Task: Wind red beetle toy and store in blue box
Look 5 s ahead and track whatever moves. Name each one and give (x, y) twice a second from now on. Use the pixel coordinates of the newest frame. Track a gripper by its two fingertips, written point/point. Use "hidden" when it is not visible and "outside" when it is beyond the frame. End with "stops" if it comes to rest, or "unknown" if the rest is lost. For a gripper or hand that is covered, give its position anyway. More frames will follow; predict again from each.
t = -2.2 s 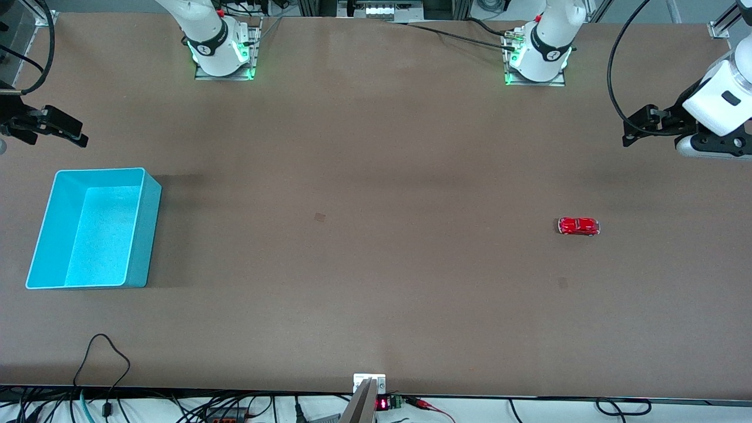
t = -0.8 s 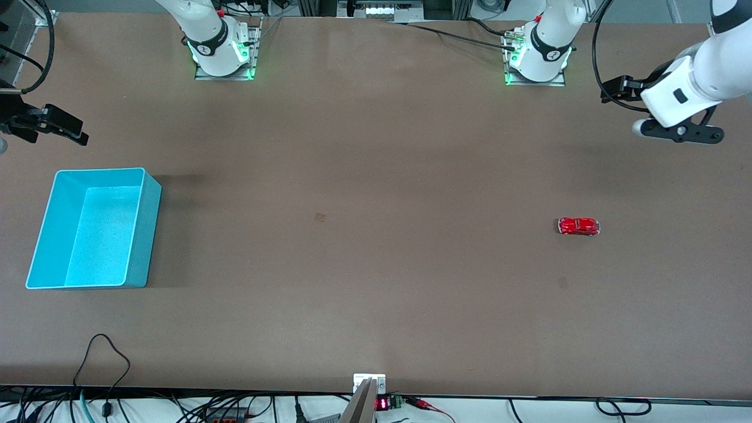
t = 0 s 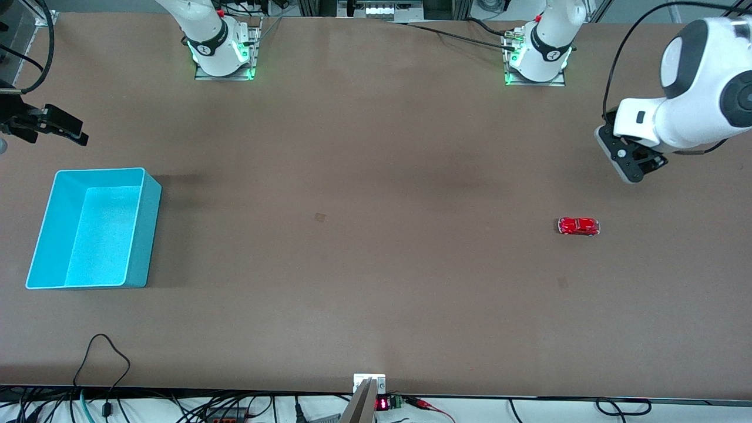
red beetle toy car: (578, 226) (578, 226) (578, 226) (578, 226) (579, 226) (579, 227) (599, 228) (625, 229) (638, 229) (636, 229) (612, 228)
robot's left gripper: (605, 128)/(627, 160) (590, 178)/(603, 209) (584, 201)/(593, 231) (579, 207)/(585, 235) (582, 214)/(586, 234) (583, 219)/(585, 231) (589, 219)/(591, 231) (624, 220)/(627, 232) (642, 221)/(646, 233) (642, 221)/(644, 233) (639, 214)/(645, 241)

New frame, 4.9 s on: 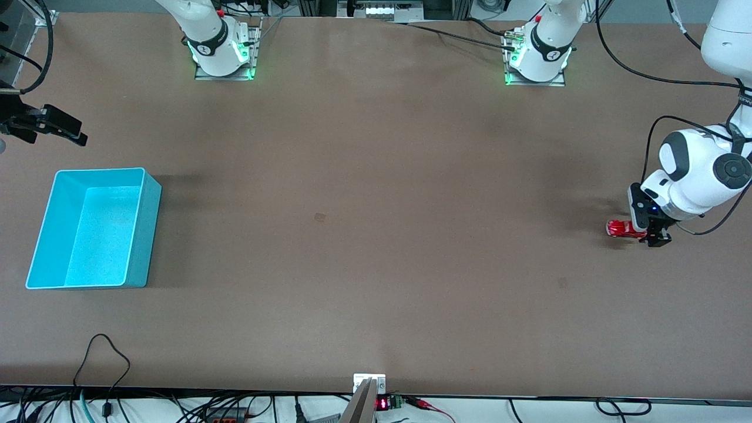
red beetle toy car: (627, 229) (495, 219) (344, 207) (190, 193) (182, 192) stops
robot's left gripper: (638, 215)/(644, 240) (655, 202)/(661, 232) (682, 175)/(697, 207) (699, 141)/(723, 171) (695, 130)/(724, 158) (663, 118)/(700, 142) (614, 111)/(658, 125) (620, 117)/(666, 130) (624, 129)/(670, 140) (638, 165)/(686, 167) (628, 159)/(674, 158)
robot's right gripper: (36, 139)/(81, 141) (36, 139)/(81, 141) (36, 139)/(81, 141) (36, 139)/(81, 141) (36, 139)/(81, 141) (34, 142)/(80, 144) (51, 152)/(94, 153) (87, 172)/(127, 172) (114, 194)/(154, 188) (130, 210)/(162, 190) (157, 218)/(171, 188)

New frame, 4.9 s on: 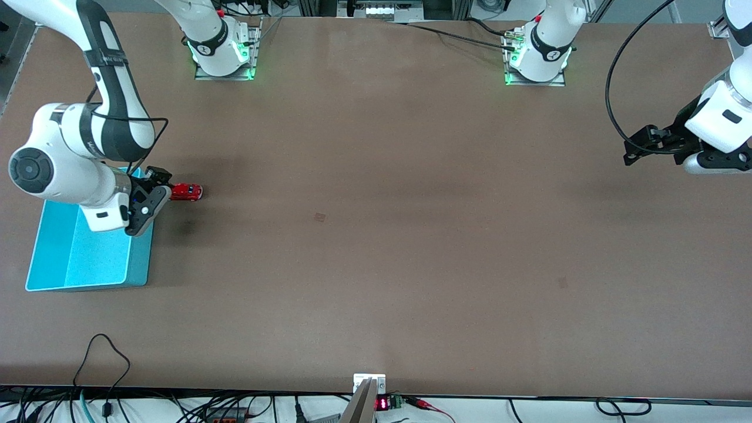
red beetle toy car: (182, 192) (182, 192) (182, 192) (182, 192) (182, 192) (182, 192) (182, 195) (164, 216) (135, 232) (105, 233) (83, 232)
robot's right gripper: (150, 214)/(170, 186) (173, 216)/(178, 185) (178, 209)/(180, 179) (181, 203)/(182, 173) (180, 206)/(181, 177) (183, 208)/(184, 181) (186, 203)/(186, 189) (165, 227)/(171, 211) (130, 242)/(148, 231) (101, 238)/(119, 234) (82, 238)/(99, 237)

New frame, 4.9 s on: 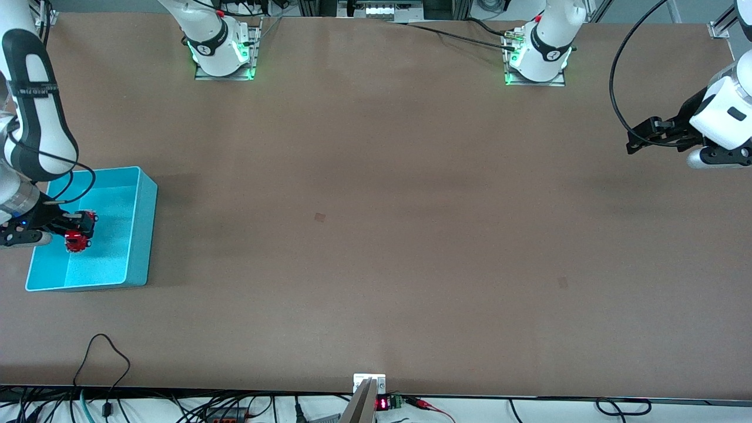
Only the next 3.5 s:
red beetle toy car: (80, 231) (103, 236) (116, 240) stops
robot's right gripper: (78, 237)/(95, 236) (105, 241)/(120, 240) (112, 244)/(128, 243) (92, 249)/(123, 245) (82, 241)/(115, 235) (72, 217)/(109, 214) (49, 168)/(91, 171) (11, 150)/(56, 152)

